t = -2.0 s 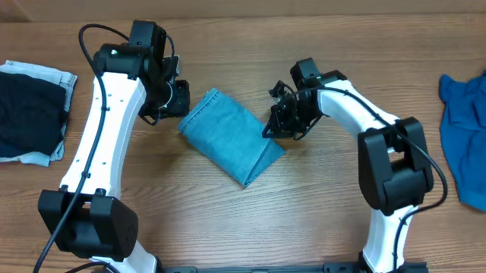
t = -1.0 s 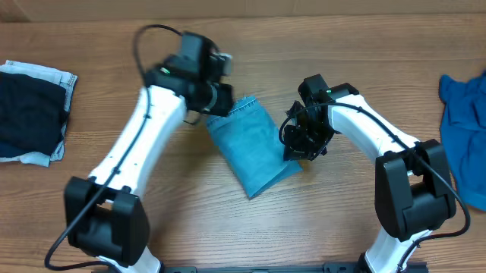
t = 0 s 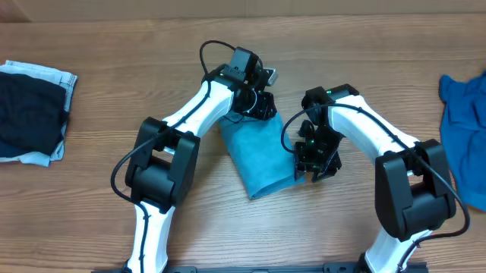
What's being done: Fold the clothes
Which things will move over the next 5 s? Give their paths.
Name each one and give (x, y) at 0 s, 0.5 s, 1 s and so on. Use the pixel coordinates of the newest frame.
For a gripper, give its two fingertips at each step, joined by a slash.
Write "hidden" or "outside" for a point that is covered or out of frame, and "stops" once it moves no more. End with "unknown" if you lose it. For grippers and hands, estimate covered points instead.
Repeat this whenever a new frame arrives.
folded blue denim shorts: (258, 149) (258, 149) (258, 149) (258, 149) (258, 149) (259, 149) (260, 149) (259, 141) (215, 95) (90, 65) (18, 67)
robot's left gripper: (269, 111)/(276, 112) (268, 112)/(274, 114) (268, 113)/(274, 114) (254, 72)/(264, 73) (172, 114)/(186, 108) (234, 156)/(249, 138) (242, 170)/(259, 151) (247, 154)/(251, 151) (212, 113)/(216, 110) (80, 81)/(81, 76) (1, 80)/(2, 76)
robot's right gripper: (295, 181)/(311, 183) (273, 138)/(273, 138) (273, 197)/(273, 197) (273, 182)/(273, 182) (267, 175)/(288, 170) (269, 159)/(299, 155) (271, 160)/(299, 157) (272, 162)/(299, 158) (274, 162)/(302, 158) (276, 162)/(305, 159) (279, 168)/(308, 166)

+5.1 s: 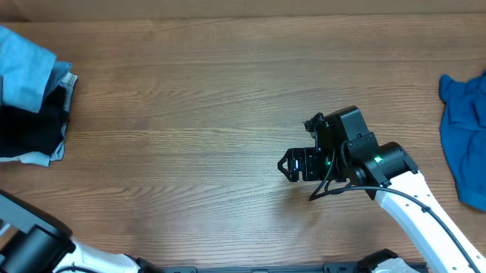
folded blue denim shorts: (14, 70) (15, 93) (17, 113) (15, 112) (15, 112) (15, 112) (11, 115) stops
folded black garment: (27, 115) (22, 119) (17, 123) stops
folded pale denim garment: (30, 113) (24, 117) (20, 120) stops
robot's left gripper: outside (19, 124)/(18, 119) (6, 134)/(4, 125) (4, 142)/outside outside outside outside outside outside outside/(14, 87) (115, 161)/(156, 161)
robot's right gripper: (279, 168)/(308, 166) (277, 171)/(306, 170) (278, 173)/(308, 173) (278, 173)/(308, 172) (278, 171)/(307, 170) (278, 171)/(307, 170) (282, 181)/(311, 181) (285, 187)/(314, 189) (284, 186)/(312, 188) (275, 165)/(304, 163) (301, 114)/(341, 115)

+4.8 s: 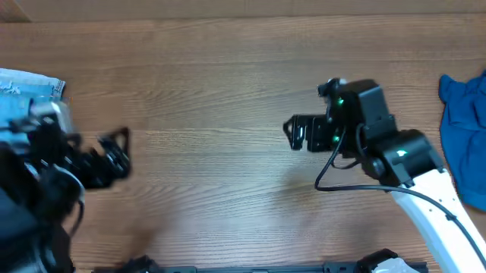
robot's left gripper: (80, 135)/(124, 127) (146, 144)/(192, 163) (181, 120)/(218, 136) (186, 122)/(222, 138) (186, 122)/(223, 138) (187, 122)/(223, 138) (187, 122)/(223, 138) (187, 122)/(223, 138) (187, 122)/(223, 138) (187, 122)/(223, 138) (192, 121)/(228, 140)
robot's right gripper: (285, 128)/(322, 126) (349, 97)/(386, 110) (376, 96)/(411, 114) (429, 111)/(447, 140) (370, 124)/(391, 157) (355, 104)/(375, 106) (343, 71)/(386, 68) (343, 146)/(383, 143) (334, 171)/(370, 167) stops

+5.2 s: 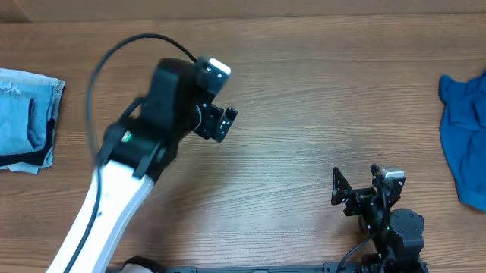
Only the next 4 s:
robot's left gripper: (193, 86)/(231, 110) (140, 116)/(184, 136) (137, 148)/(180, 162) (143, 155)/(183, 167) (140, 161)/(180, 170) (125, 163)/(167, 165) stops

